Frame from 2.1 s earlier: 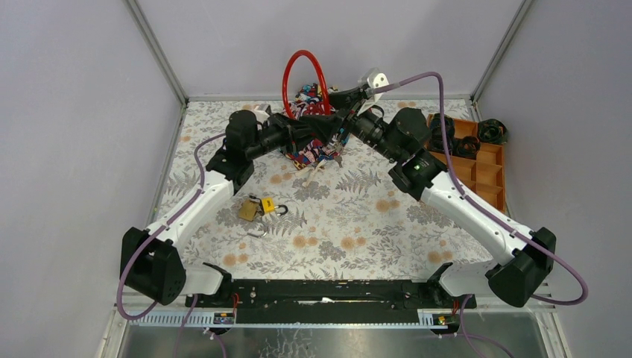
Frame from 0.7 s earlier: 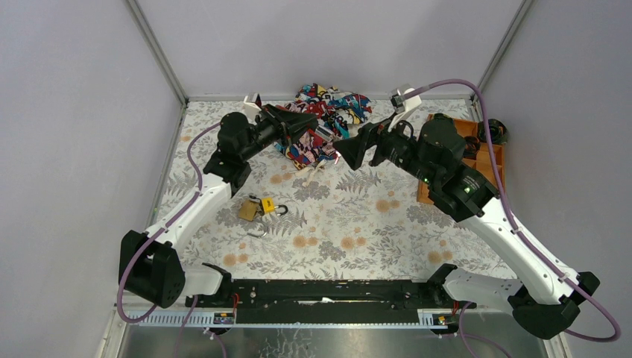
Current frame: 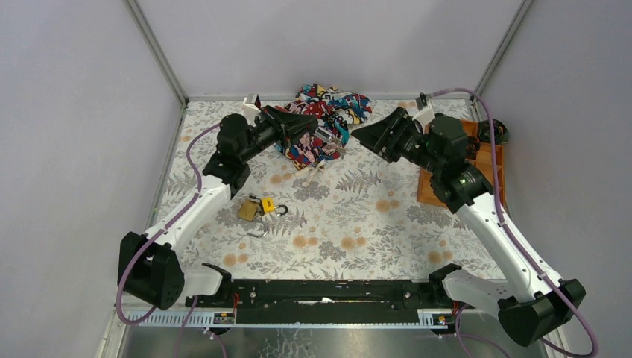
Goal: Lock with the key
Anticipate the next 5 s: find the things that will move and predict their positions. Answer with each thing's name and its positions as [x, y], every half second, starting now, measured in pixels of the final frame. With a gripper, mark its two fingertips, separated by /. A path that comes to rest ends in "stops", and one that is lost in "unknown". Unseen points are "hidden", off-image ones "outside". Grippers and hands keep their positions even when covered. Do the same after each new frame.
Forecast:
small silver keys: [340, 149] [338, 147] [338, 146] [338, 145] [338, 145] [337, 143] [335, 141] [333, 140] [330, 138] [332, 137] [333, 145]
robot's right gripper: [353, 132]/[361, 140] [338, 137]/[338, 152] [337, 140]/[349, 139] [338, 144]/[346, 136] [337, 144]/[342, 138] [336, 142]/[337, 141] [334, 138]/[334, 138] [332, 137]/[332, 137] [329, 139]/[329, 139] [332, 131]/[332, 132] [335, 121]/[338, 132]

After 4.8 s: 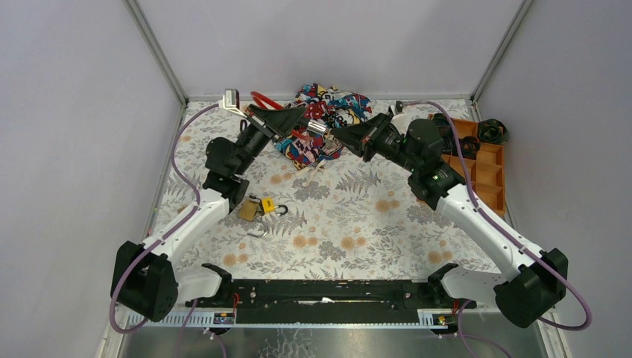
red cable lock: [288, 113] [294, 123] [302, 118] [329, 140] [339, 153] [333, 156] [328, 155] [325, 148] [327, 139] [336, 130] [349, 125]
small silver keys: [331, 136] [335, 156] [335, 166] hidden hidden hidden hidden hidden [297, 194] [302, 191] [306, 193]
robot's left gripper: [304, 107]/[304, 106] [313, 118]/[313, 117] [322, 119]/[323, 119] [321, 167]/[321, 172] [301, 174]/[302, 179] [301, 178]/[302, 182] [299, 176]/[300, 181] [302, 179]/[303, 184] [305, 176]/[307, 181] [308, 177]/[309, 182] [311, 166]/[316, 170]
robot's right gripper: [332, 130]/[332, 131] [351, 116]/[360, 121] [355, 125]/[375, 119] [360, 125]/[386, 107] [364, 156]/[386, 130] [382, 179]/[402, 147] [394, 203]/[413, 173] [370, 163]/[394, 143] [359, 164]/[379, 145] [359, 144]/[361, 143] [380, 112]/[384, 111]

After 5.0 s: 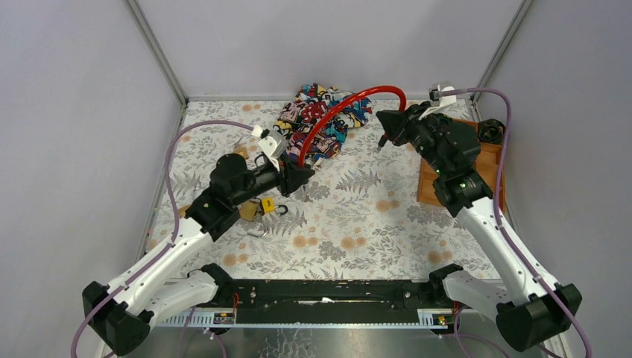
red cable lock: [349, 125] [354, 131] [361, 132] [373, 108] [386, 87] [405, 105] [418, 126] [415, 120] [410, 109] [392, 89] [371, 88]
small silver keys: [305, 193] [318, 200] [333, 202] [355, 176] [376, 152] [384, 149] [390, 151] [386, 149] [381, 146] [375, 139] hidden
robot's left gripper: [311, 165]/[315, 170] [311, 165]/[323, 181] [325, 178]/[332, 188] [337, 177]/[339, 179] [352, 118]/[352, 123] [356, 121]/[355, 128] [354, 136]/[355, 145] [361, 161]/[362, 171] [363, 141]/[365, 150] [336, 111]/[343, 112] [313, 114]/[324, 114]
robot's right gripper: [378, 112]/[382, 111] [391, 114]/[395, 112] [394, 117]/[398, 114] [392, 107]/[396, 105] [395, 86]/[397, 83] [398, 77]/[399, 73] [408, 97]/[408, 90] [397, 117]/[396, 110] [401, 104]/[402, 98] [390, 86]/[392, 85] [382, 100]/[384, 101]

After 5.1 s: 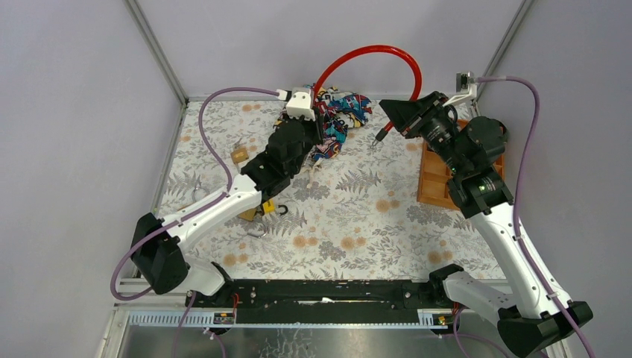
red cable lock: [367, 88] [373, 90] [383, 94] [393, 95] [398, 92] [397, 90] [397, 89] [426, 85] [457, 80] [460, 77] [452, 73]
small silver keys: hidden hidden hidden hidden hidden hidden [369, 140] [381, 149] [394, 159] [389, 166] [390, 166]
robot's left gripper: [311, 113]/[320, 114] [301, 115]/[324, 120] [312, 120]/[334, 128] [350, 106]/[370, 119] [363, 100]/[367, 104] [362, 98]/[368, 102] [377, 103]/[380, 105] [369, 109]/[366, 115] [387, 89]/[384, 94] stops
robot's right gripper: [382, 101]/[384, 101] [389, 101]/[392, 102] [387, 107]/[390, 109] [388, 106]/[391, 107] [389, 104]/[391, 105] [385, 105]/[387, 106] [385, 102]/[388, 101] [422, 123]/[423, 115] [431, 129]/[432, 120] [431, 124]/[433, 115] [423, 112]/[425, 103]

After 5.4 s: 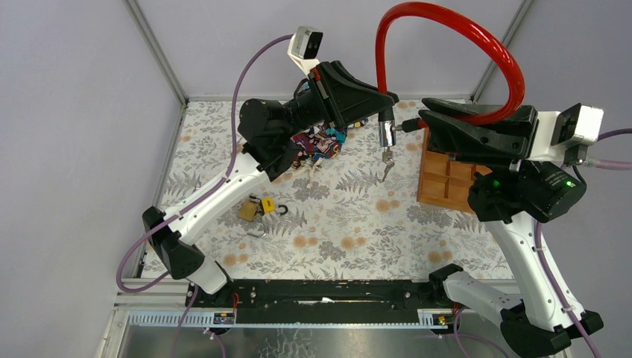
red cable lock: [448, 69] [447, 58] [433, 52] [382, 85] [363, 114] [364, 104] [367, 98] [370, 93] [373, 89] [381, 80] [360, 97]
small silver keys: [387, 163] [375, 149] [357, 135] [364, 160] [363, 182] [371, 174] [374, 171] [374, 169] [371, 166] [363, 157] [341, 163]
robot's left gripper: [388, 88]/[385, 88] [388, 70]/[385, 70] [388, 86]/[386, 83] [358, 138]/[359, 134] [350, 153]/[351, 150] [359, 135]/[359, 132] [363, 127]/[362, 123] [363, 124]/[363, 120] [363, 124]/[363, 120] [369, 112]/[368, 108] [367, 131]/[367, 124]
robot's right gripper: [421, 108]/[423, 99] [421, 83]/[423, 76] [393, 64]/[395, 60] [361, 96]/[364, 94] [356, 110]/[358, 108] [354, 101]/[356, 98] [361, 97]/[363, 94] [364, 95]/[366, 91] [360, 93]/[362, 89] [366, 84]/[368, 81] [350, 105]/[352, 101]

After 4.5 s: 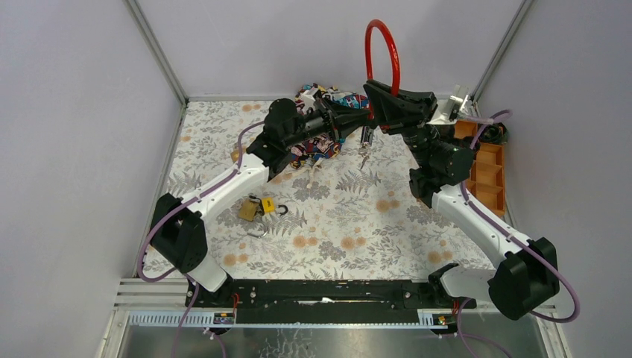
red cable lock: [381, 80] [360, 97] [338, 113] [331, 122] [329, 148] [311, 174] [306, 178] [312, 177] [347, 163] [394, 140] [338, 201]
small silver keys: [363, 157] [342, 163] [320, 169] [314, 184] [317, 208] [304, 232] [296, 239] [300, 234] [323, 230] [423, 174] [386, 232]
robot's left gripper: [369, 112]/[368, 108] [367, 130]/[367, 123] [359, 135]/[359, 128] [323, 150]/[324, 149] [301, 127]/[307, 143] [320, 138]/[325, 152] [316, 136]/[319, 156] [324, 156]/[325, 159] [375, 125]/[377, 128] [363, 129]/[367, 131] [314, 189]/[317, 192]
robot's right gripper: [366, 85]/[368, 81] [350, 104]/[353, 100] [342, 114]/[344, 110] [353, 97]/[356, 93] [355, 128]/[357, 123] [340, 163]/[341, 159] [341, 167]/[341, 163] [339, 169]/[341, 154] [374, 128]/[406, 107] [402, 115]/[440, 96] [353, 169]/[369, 153]

